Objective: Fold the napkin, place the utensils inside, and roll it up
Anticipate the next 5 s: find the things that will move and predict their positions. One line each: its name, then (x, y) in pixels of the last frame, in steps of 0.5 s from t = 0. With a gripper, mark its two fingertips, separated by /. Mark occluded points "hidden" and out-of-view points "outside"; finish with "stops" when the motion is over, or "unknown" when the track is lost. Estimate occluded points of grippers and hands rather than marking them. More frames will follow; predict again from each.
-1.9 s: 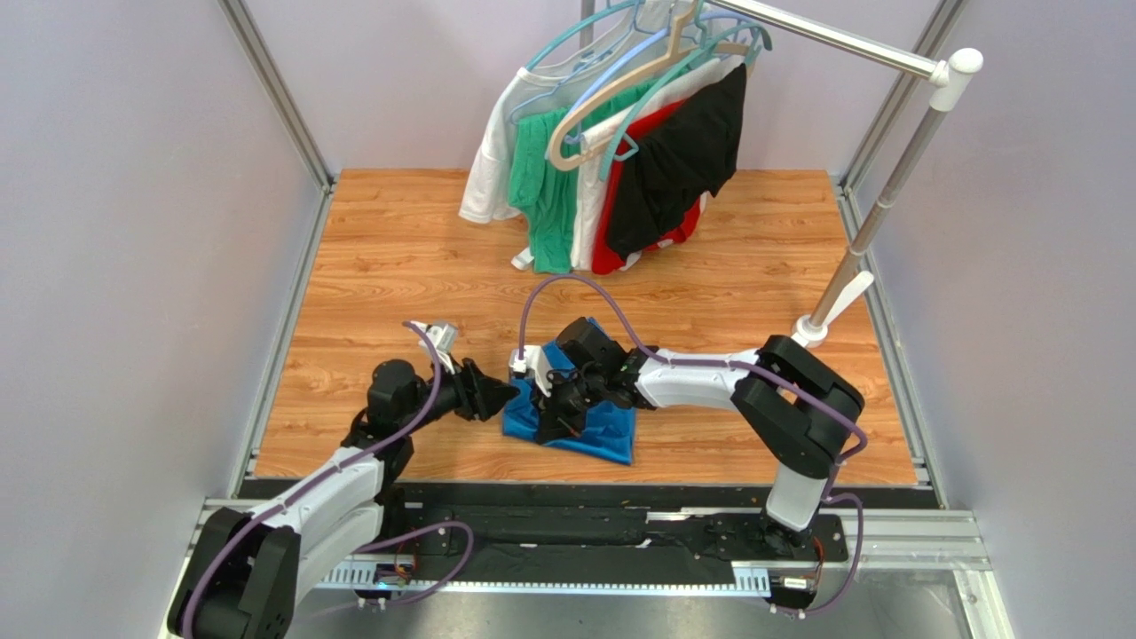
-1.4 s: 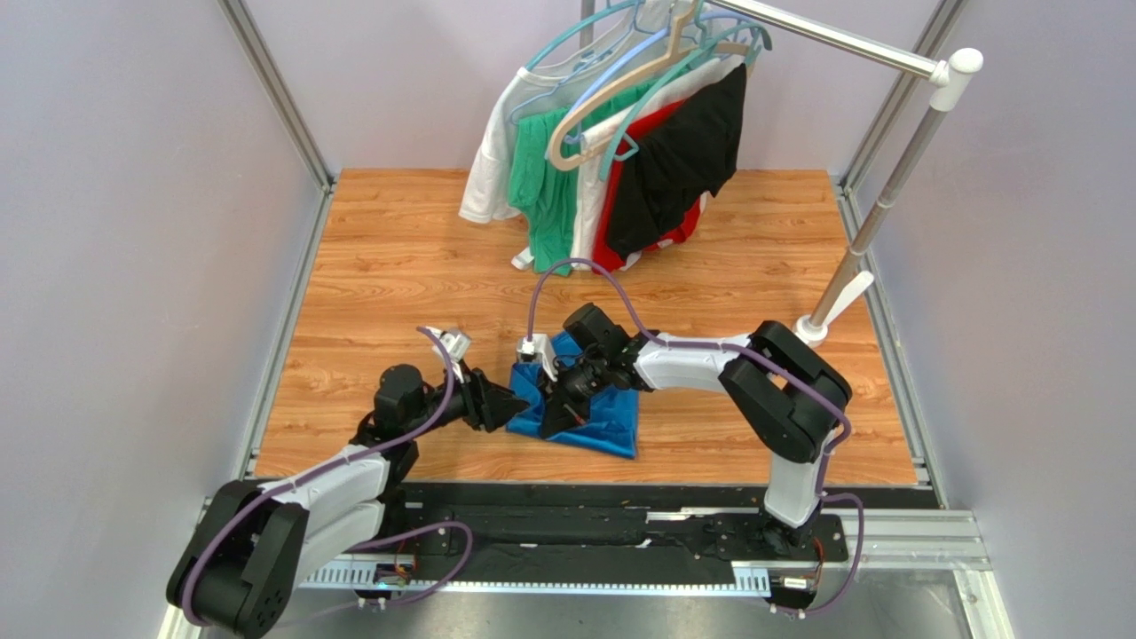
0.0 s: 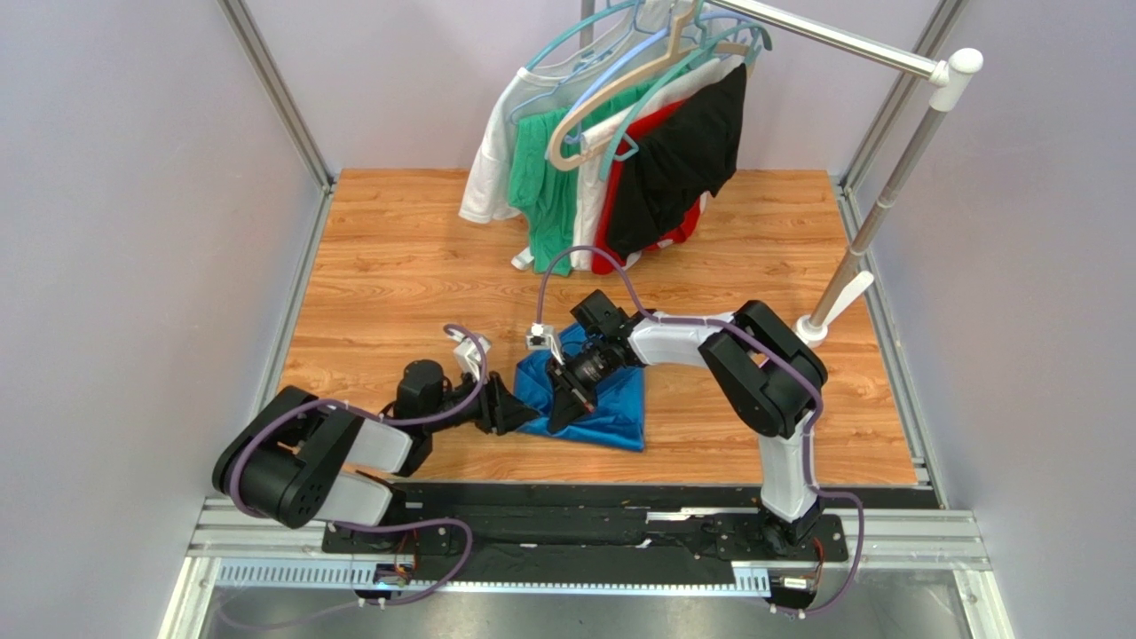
robot's left gripper: (527, 405)/(540, 411) (528, 406)/(538, 411) (532, 406)/(542, 411) (539, 408)/(546, 411) (542, 408)/(547, 410) (539, 413)/(542, 413) (539, 415)/(540, 415) (536, 416)/(537, 416) (535, 415)/(536, 415) (523, 406)/(529, 406) (488, 399)/(505, 397)
robot's right gripper: (550, 428)/(550, 428) (551, 427)/(551, 427) (554, 424)/(554, 424) (558, 426)/(558, 426) (559, 425)/(559, 425) (557, 418)/(560, 414) (572, 395)/(590, 371) (547, 446)/(562, 405) (545, 442)/(552, 419) (540, 429)/(540, 427) (537, 423)/(538, 421)

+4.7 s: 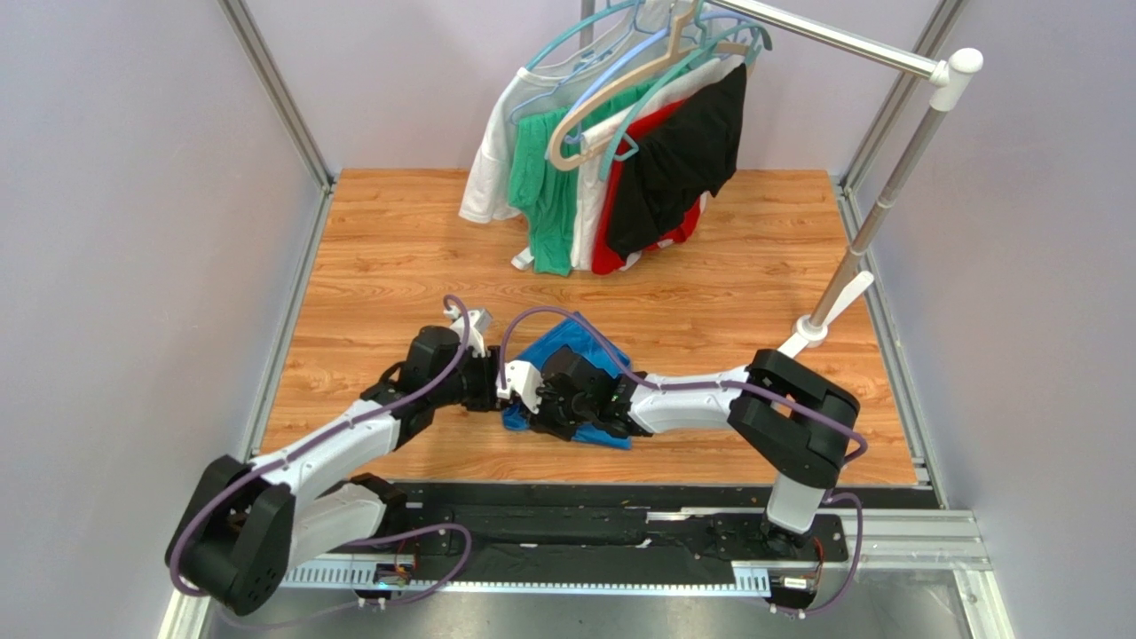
blue napkin: (575, 390) (575, 389) (579, 385) (577, 383) (579, 380) (579, 378) (580, 378) stops
robot's left gripper: (511, 393)/(525, 394) (490, 406)/(504, 404) (520, 391)/(523, 391) (505, 381)/(523, 380) (507, 402)/(525, 399) (508, 402)/(527, 400) (510, 401)/(524, 399) (519, 394)/(523, 394) (525, 391)/(525, 391) (522, 393)/(522, 393) (506, 382)/(521, 380)
robot's right gripper: (537, 425)/(538, 423) (537, 422)/(538, 420) (543, 417)/(544, 415) (537, 414)/(538, 412) (537, 413)/(538, 410) (540, 412)/(540, 410) (540, 413)/(540, 411) (539, 423)/(548, 399) (578, 431)/(598, 397) (589, 418)/(602, 399) (582, 418)/(589, 408)

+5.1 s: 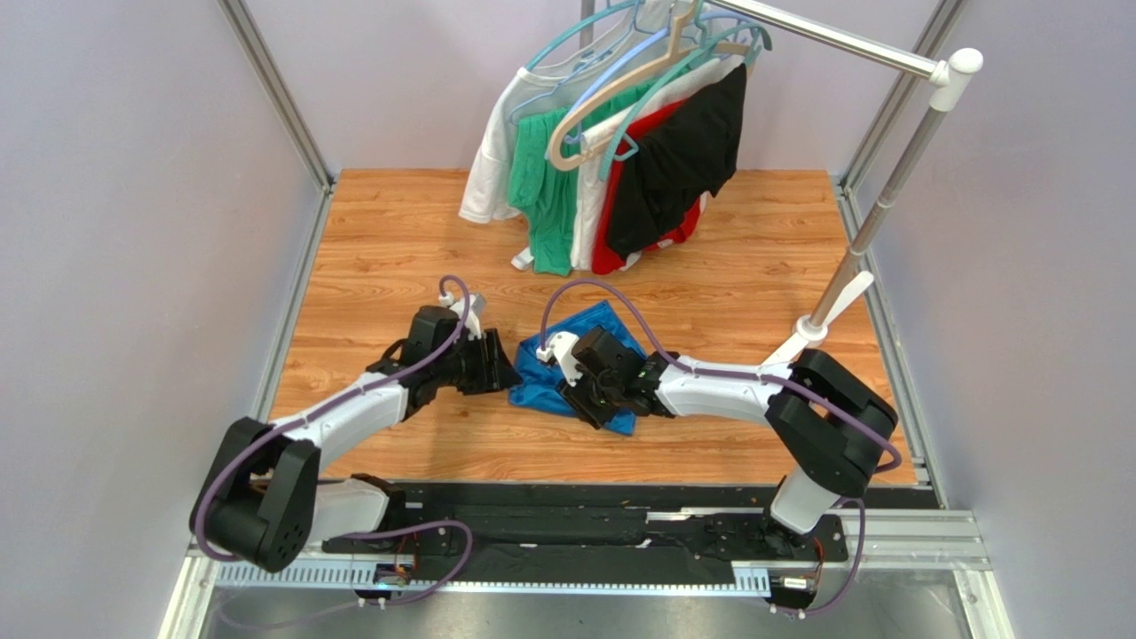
robot's right gripper: (580, 418)/(587, 408) (572, 420)/(578, 412) (570, 419)/(575, 413) (567, 421)/(570, 415) (565, 421)/(569, 416) (561, 426)/(571, 412) (554, 424)/(573, 392) (537, 425)/(554, 390) (540, 415)/(554, 387) (535, 403)/(540, 394) (537, 403)/(539, 400)

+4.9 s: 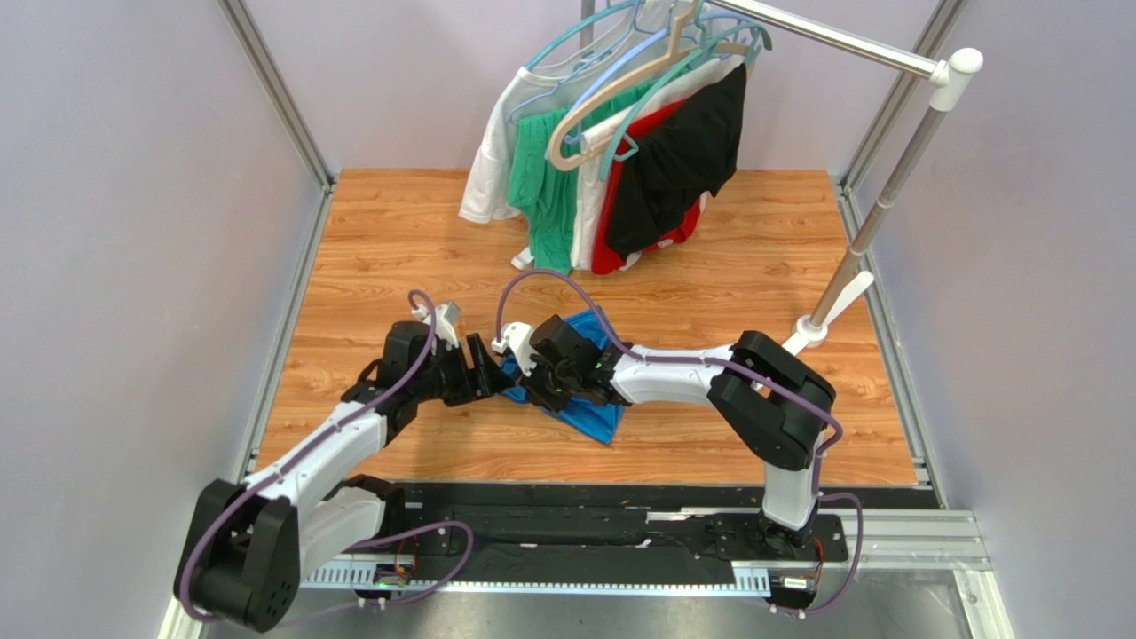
blue napkin: (573, 380) (586, 394) stops
robot's left gripper: (488, 388)/(512, 382) (486, 392)/(509, 388) (496, 392)/(519, 387) (513, 387)/(532, 384) (527, 392)/(535, 391) stops
robot's right gripper: (536, 401)/(538, 398) (545, 416)/(547, 414) (547, 423)/(549, 422) (548, 424)/(549, 423) (550, 423)/(551, 422) (551, 423)/(555, 422) (559, 395)/(577, 383) (548, 417)/(570, 386) (532, 441)/(551, 402) (541, 443)/(560, 406) (537, 432)/(555, 402)

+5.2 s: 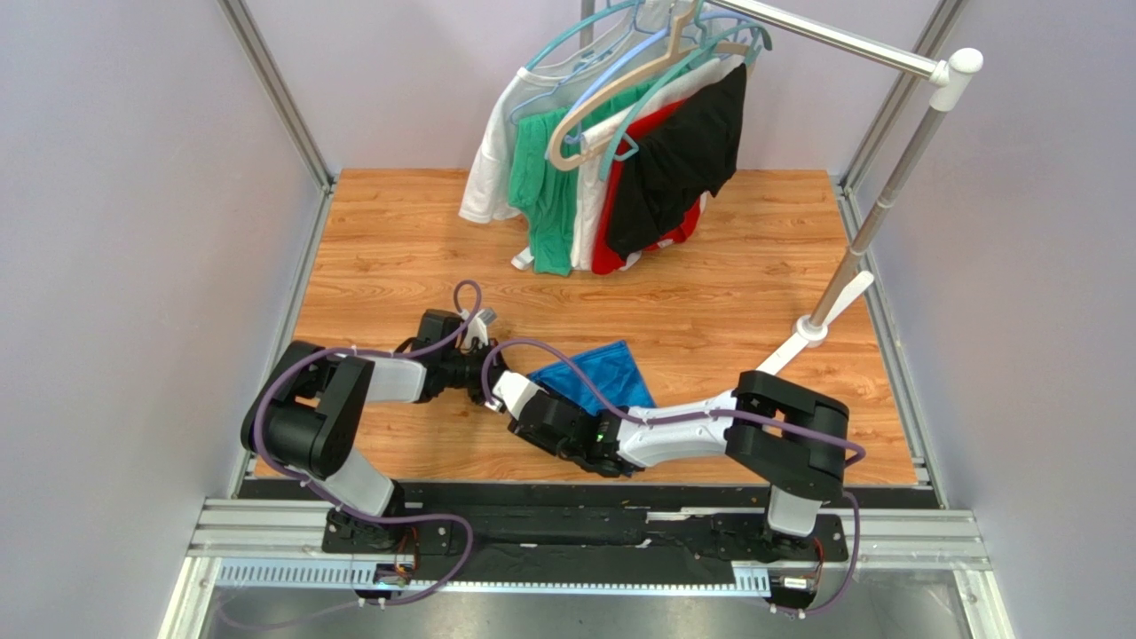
robot's left gripper: (530, 397)/(530, 397) (521, 393)/(529, 390) (493, 384)/(509, 378) (498, 386)/(513, 385) (511, 394)/(525, 396) (518, 400)/(531, 403) (525, 403)/(525, 403) (535, 393)/(535, 393) stops
robot's right gripper: (542, 425)/(554, 407) (546, 412)/(547, 410) (542, 417)/(543, 415) (542, 418)/(543, 417) (542, 417)/(542, 416) (542, 416)/(542, 415) (541, 415)/(543, 415) (542, 405)/(557, 403) (575, 379)/(598, 371) (609, 384)/(635, 372) (625, 397)/(648, 387)

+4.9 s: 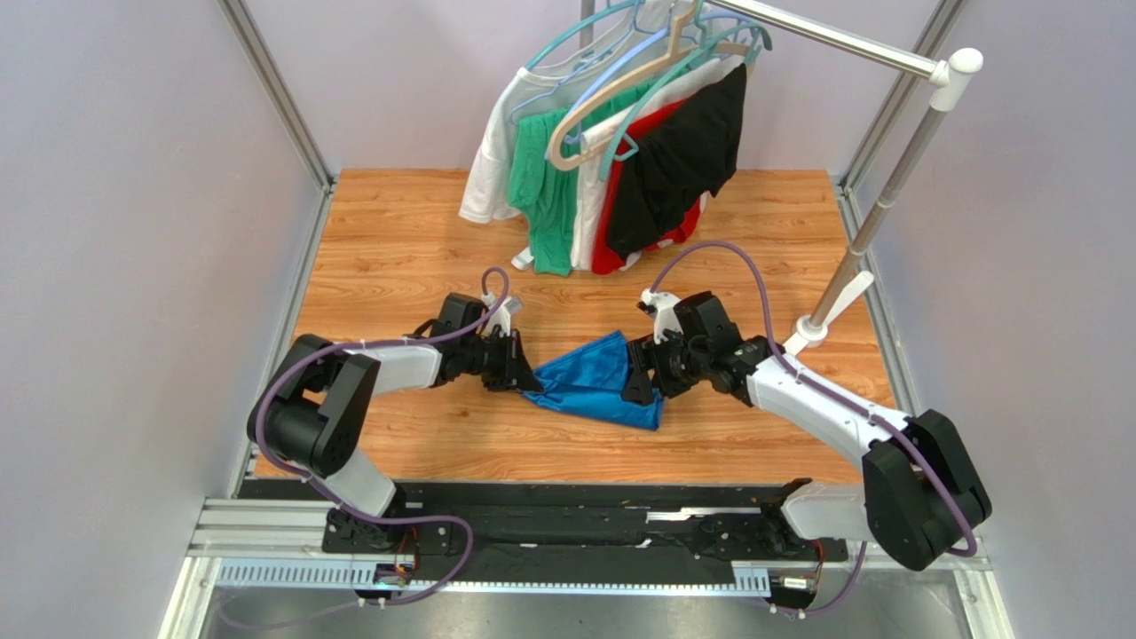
blue napkin: (598, 382) (596, 384) (595, 388) (595, 389) (596, 390) (595, 390) (595, 390) (593, 393) (590, 397) (573, 411) (563, 413)
robot's left gripper: (541, 390)/(541, 390) (541, 391)/(541, 391) (541, 390)/(541, 390) (540, 390)/(540, 390) (538, 389)/(538, 389) (537, 389)/(537, 389) (537, 389)/(537, 389) (537, 389)/(537, 389) (537, 387)/(537, 387) (505, 355)/(522, 351) (492, 374)/(510, 371)
robot's right gripper: (623, 396)/(650, 384) (638, 399)/(638, 399) (640, 413)/(641, 413) (642, 411)/(652, 410) (654, 396)/(685, 392) (582, 429)/(609, 397) (583, 436)/(608, 403) (590, 437)/(613, 412) (596, 427)/(604, 419) (580, 436)/(584, 431) (571, 440)/(575, 437)

